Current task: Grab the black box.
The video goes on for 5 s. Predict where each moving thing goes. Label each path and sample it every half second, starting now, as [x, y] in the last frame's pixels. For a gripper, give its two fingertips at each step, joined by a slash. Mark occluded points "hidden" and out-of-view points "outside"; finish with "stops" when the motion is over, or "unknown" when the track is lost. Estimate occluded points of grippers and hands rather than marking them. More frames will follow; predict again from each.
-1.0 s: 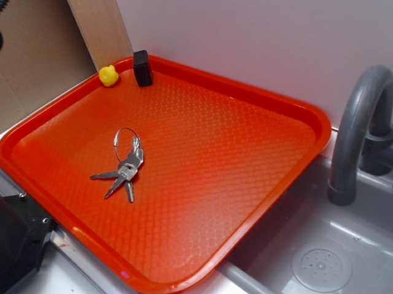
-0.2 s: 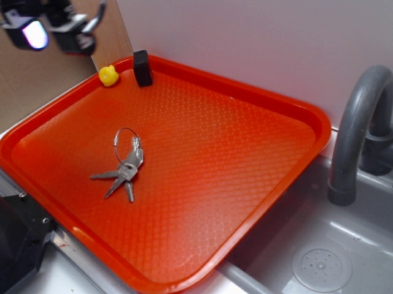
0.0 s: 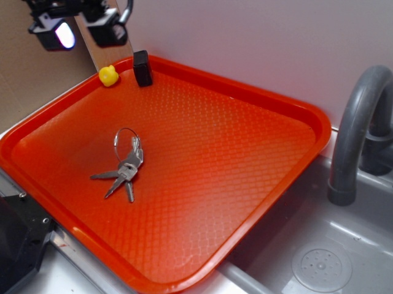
robot's right gripper: [64, 46]/[104, 43] [110, 55]/[148, 44] [115, 62]/[151, 55] [104, 64]/[139, 58] [111, 65]/[146, 58] [126, 76]/[152, 73] [124, 65]/[139, 64] [113, 47]/[122, 48] [135, 52]/[151, 64] [123, 64]/[147, 79] [121, 65]/[146, 81]

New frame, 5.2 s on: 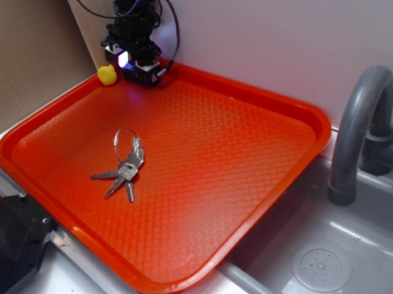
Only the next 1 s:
black box: [139, 70] [130, 72] [116, 62]
robot's right gripper: [122, 66]/[146, 80] [124, 80]/[145, 86] [118, 65]/[136, 73]

